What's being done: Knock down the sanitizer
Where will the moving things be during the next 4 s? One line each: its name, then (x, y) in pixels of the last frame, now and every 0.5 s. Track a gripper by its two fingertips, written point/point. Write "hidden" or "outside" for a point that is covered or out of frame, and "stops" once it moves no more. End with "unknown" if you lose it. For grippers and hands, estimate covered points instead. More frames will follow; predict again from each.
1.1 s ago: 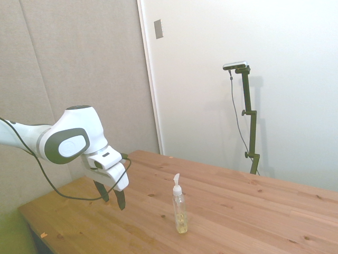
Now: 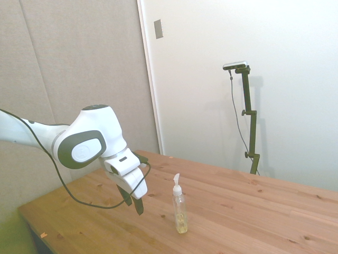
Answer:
clear sanitizer pump bottle: (180, 208) (180, 208) (180, 208) (187, 209) (193, 208) stops
robot gripper: (140, 215)/(129, 206) (152, 215)/(145, 208) (163, 212)/(160, 207) (185, 209)/(183, 204) (204, 205)/(202, 201) (210, 204)/(208, 200) (209, 203)/(204, 198) (199, 203)/(191, 195) (190, 204)/(178, 193)

